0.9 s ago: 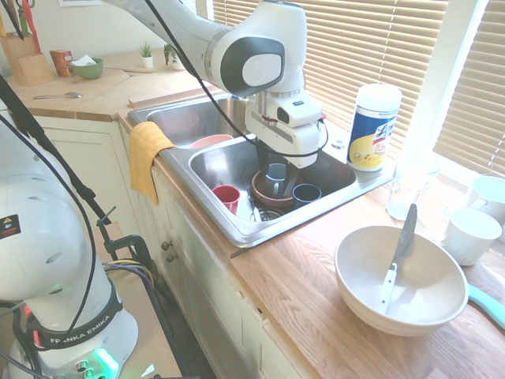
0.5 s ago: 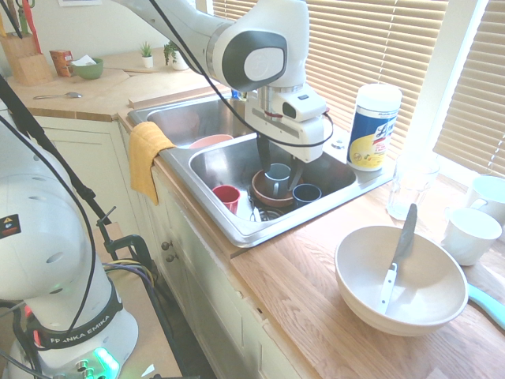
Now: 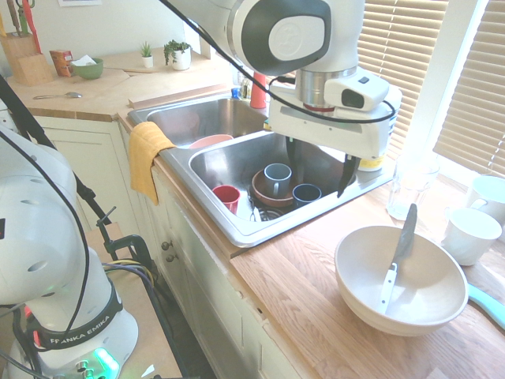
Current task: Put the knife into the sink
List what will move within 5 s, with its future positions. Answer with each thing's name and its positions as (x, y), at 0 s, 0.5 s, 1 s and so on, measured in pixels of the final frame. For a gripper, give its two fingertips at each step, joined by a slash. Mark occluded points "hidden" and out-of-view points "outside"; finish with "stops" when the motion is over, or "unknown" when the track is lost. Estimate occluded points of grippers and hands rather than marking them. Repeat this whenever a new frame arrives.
knife with white handle: (398, 258) (398, 258) (398, 258) (398, 259) (400, 260) (401, 261) (404, 261) (355, 226) (297, 185) (267, 176) (270, 200)
gripper: (341, 195)/(303, 180) (389, 241)/(343, 220) (407, 282)/(360, 255) (409, 295)/(364, 267) (416, 291)/(378, 268) (404, 289)/(383, 276) (393, 284)/(389, 282) (398, 238)/(394, 236) (295, 160)/(293, 159) (267, 182)/(266, 180) (272, 202)/(270, 201)

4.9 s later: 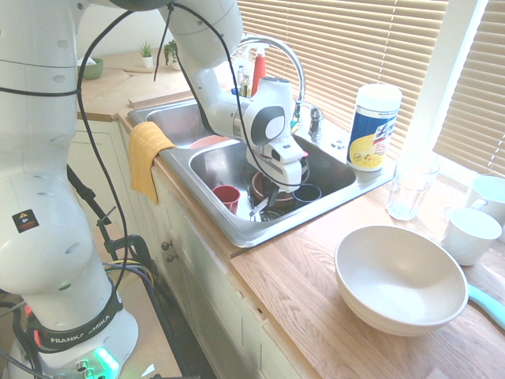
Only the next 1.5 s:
knife with white handle: (269, 199) (276, 208) (278, 211) (279, 211)
gripper: (271, 200)/(269, 199) (275, 212)/(274, 211) (275, 215)/(274, 214) (286, 207)/(278, 199)

